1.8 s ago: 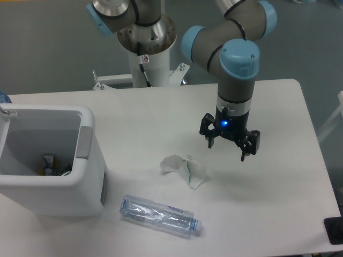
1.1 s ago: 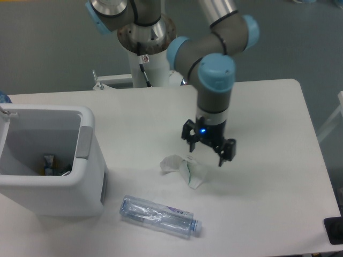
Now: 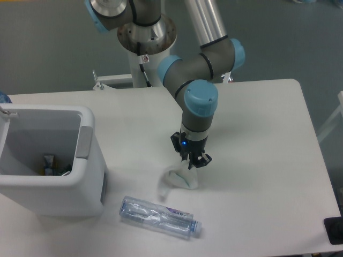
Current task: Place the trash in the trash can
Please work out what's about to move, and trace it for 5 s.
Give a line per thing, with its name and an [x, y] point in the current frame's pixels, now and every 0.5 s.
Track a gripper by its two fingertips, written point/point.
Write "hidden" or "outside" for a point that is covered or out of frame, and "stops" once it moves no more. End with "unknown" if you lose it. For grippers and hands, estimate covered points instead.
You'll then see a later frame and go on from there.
crumpled white wrapper: [178, 180] [187, 182] [193, 185] [146, 161] [73, 134] [66, 146] [59, 157] [57, 161] stops
gripper: [188, 164]/[188, 164] [192, 166]/[192, 166] [193, 169]/[193, 169] [153, 154]/[153, 154] [74, 124]/[74, 124] [45, 125]/[25, 101] [83, 142]/[56, 119] [156, 190]/[129, 167] [173, 215]/[152, 190] [157, 217]/[138, 193] [146, 221]/[130, 196]

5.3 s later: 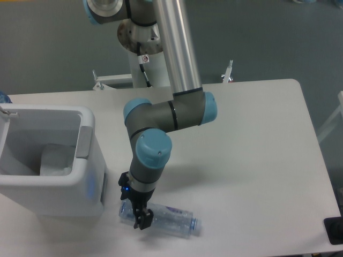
clear plastic bottle: [160, 218] [161, 213] [162, 210] [166, 210] [169, 222] [149, 220] [91, 182] [33, 144] [30, 151] [35, 165] [34, 171]
gripper: [138, 226]/[125, 200] [134, 226]/[123, 200] [137, 224]/[130, 208] [141, 234]/[134, 222] outside/[147, 245] outside/[128, 247] [75, 204]/[54, 184] outside outside [1, 182]/outside [99, 196]/[63, 157]

